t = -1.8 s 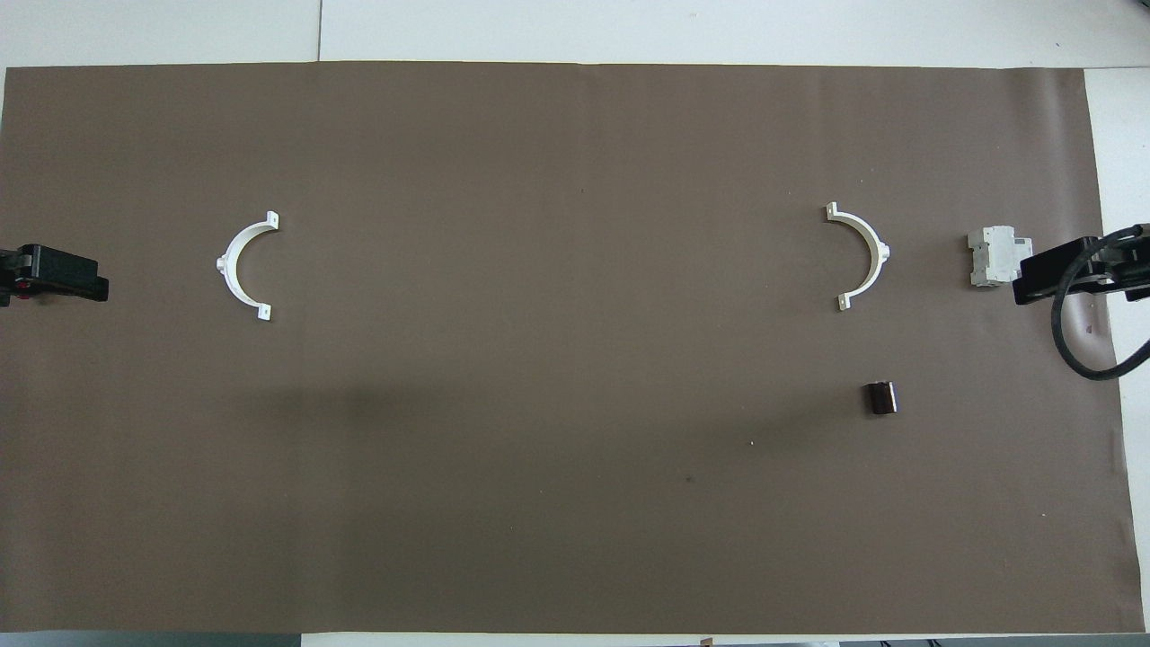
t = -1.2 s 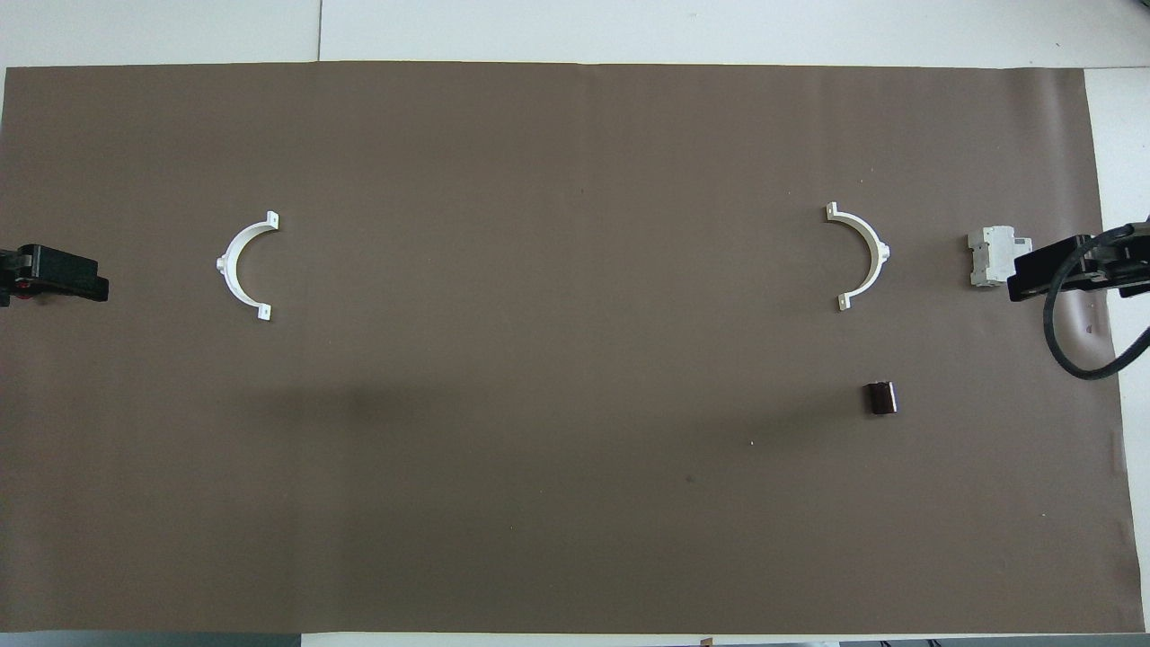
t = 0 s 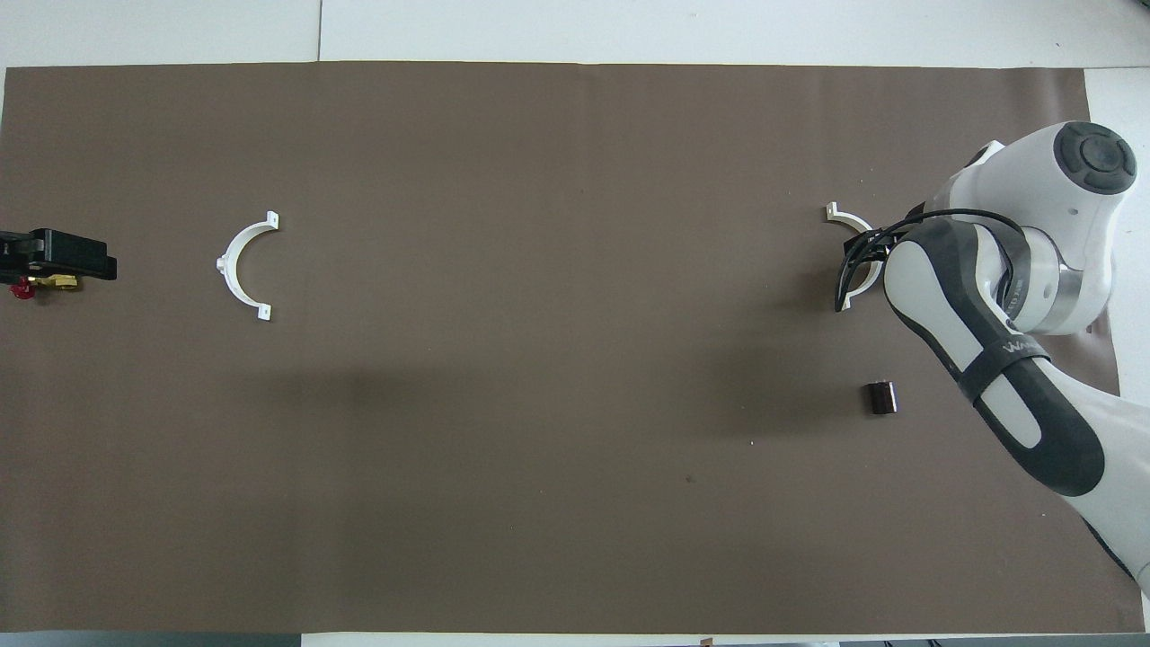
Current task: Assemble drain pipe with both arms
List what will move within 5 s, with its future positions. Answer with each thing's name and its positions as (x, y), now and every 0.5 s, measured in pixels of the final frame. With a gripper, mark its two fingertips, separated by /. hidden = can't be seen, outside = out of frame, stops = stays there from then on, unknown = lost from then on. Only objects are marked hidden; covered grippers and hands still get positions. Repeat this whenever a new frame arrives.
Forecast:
white half-ring pipe clamp: (248, 266) (248, 266) (248, 266) (248, 266) (249, 261) (244, 250) (265, 237) (345, 232) (446, 254) (489, 278) (502, 287)
white half-ring pipe clamp: (859, 255) (859, 255) (859, 255) (852, 249) (752, 247) (595, 262) (552, 286) stops
robot's left gripper: (105, 267)/(13, 272) (203, 249)/(127, 250) (239, 259)/(173, 261) (259, 266)/(197, 268) (243, 258)/(214, 259) (228, 246)/(214, 246) (227, 230)/(212, 231) (323, 228)/(307, 229) (433, 258)/(419, 259) (475, 283)/(462, 284) (480, 289)/(467, 289)
robot's right gripper: (905, 258)/(847, 262) (896, 251)/(851, 256) (887, 251)/(855, 255) (875, 253)/(863, 255) (794, 218)/(780, 220) (585, 269)/(571, 270) (578, 289)/(565, 289) (592, 288)/(546, 291) (787, 206)/(710, 197) (1007, 252)/(906, 244) (1032, 299)/(936, 295)

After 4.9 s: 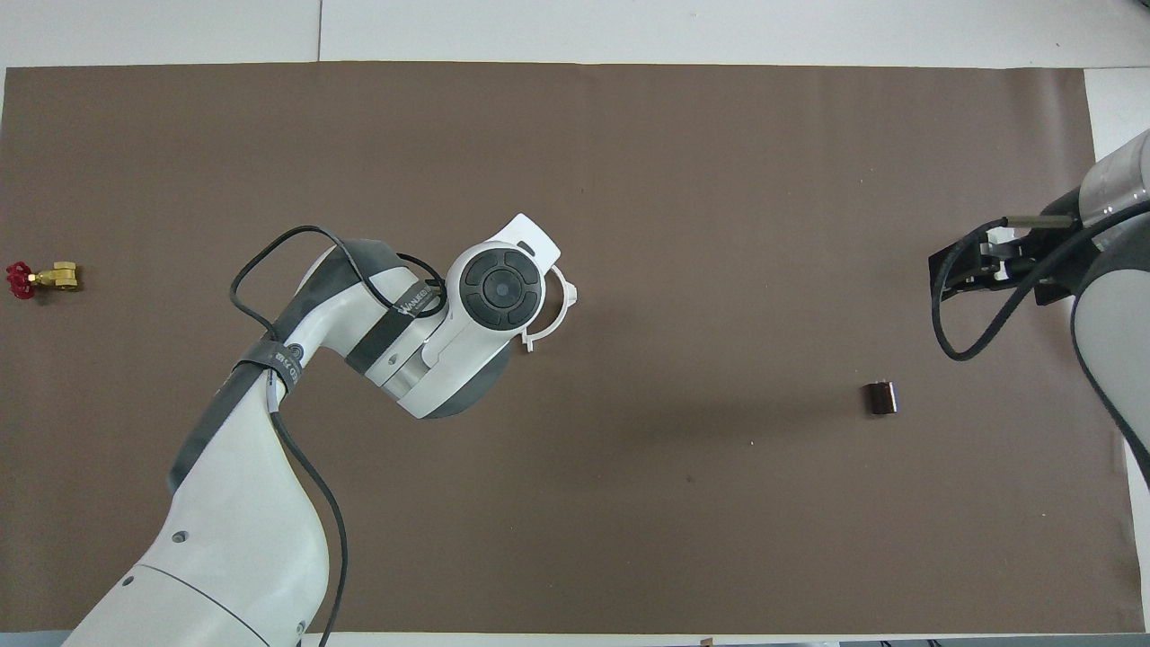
robot's left gripper: (480, 288)/(466, 288) (482, 297)/(468, 297) (484, 298)/(470, 298) (485, 297)/(471, 297) (487, 294)/(473, 294) (485, 284)/(471, 284) (484, 283)/(470, 283) (485, 283)/(472, 282) (486, 284)/(472, 283) (497, 295)/(457, 290) (457, 263)/(391, 259)
robot's right gripper: (1031, 296)/(936, 293) (1033, 300)/(938, 296) (1051, 289)/(958, 287) stops

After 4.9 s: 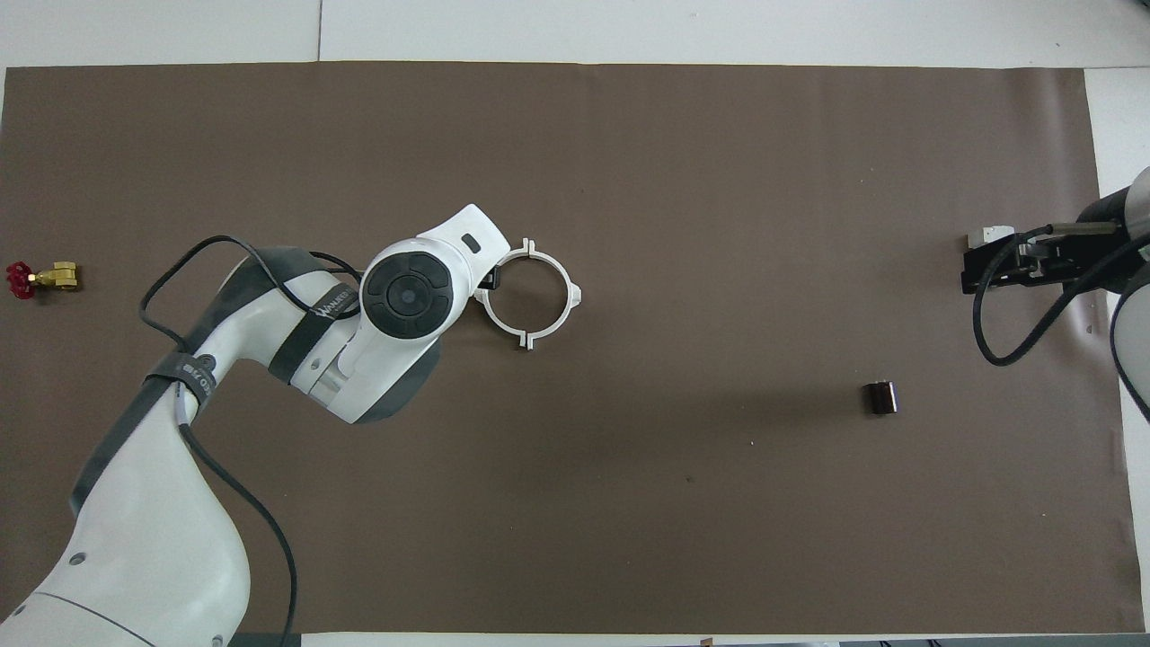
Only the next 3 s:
robot's left gripper: (473, 269)/(407, 264) (373, 262)/(302, 258) (229, 262)/(150, 264) (120, 282)/(31, 290) (83, 274)/outside (91, 280)/outside (92, 286)/outside
robot's right gripper: (1059, 286)/(966, 284) (1068, 290)/(973, 288) (1076, 292)/(979, 290) (1097, 290)/(1000, 285) stops

